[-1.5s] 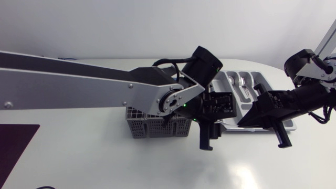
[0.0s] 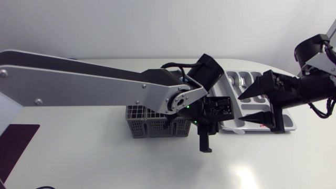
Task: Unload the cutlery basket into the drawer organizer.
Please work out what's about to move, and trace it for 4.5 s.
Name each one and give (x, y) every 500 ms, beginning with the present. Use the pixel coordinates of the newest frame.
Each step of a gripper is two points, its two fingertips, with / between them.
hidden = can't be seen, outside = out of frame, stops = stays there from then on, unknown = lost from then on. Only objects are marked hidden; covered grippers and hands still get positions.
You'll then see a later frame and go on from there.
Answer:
white plastic spoon: (230, 129) (213, 133) (196, 136) (203, 139) (203, 139) (203, 139) (201, 140) (198, 141) stops
robot's left gripper: (219, 131)/(219, 134) (223, 104)/(224, 107) (228, 93)/(232, 97) (214, 111)/(217, 118) (186, 117)/(189, 137) (170, 130)/(171, 153) (163, 132)/(164, 155) (160, 132)/(161, 154) (155, 133)/(156, 158) (150, 131)/(151, 156)
robot's right gripper: (238, 122)/(237, 101) (244, 92)/(252, 83) (248, 75)/(253, 80) (240, 114)/(245, 102) (220, 127)/(225, 111) (211, 134)/(217, 119) (203, 158)/(205, 140) (214, 149)/(211, 129) (211, 149)/(201, 131) (204, 148)/(196, 137)

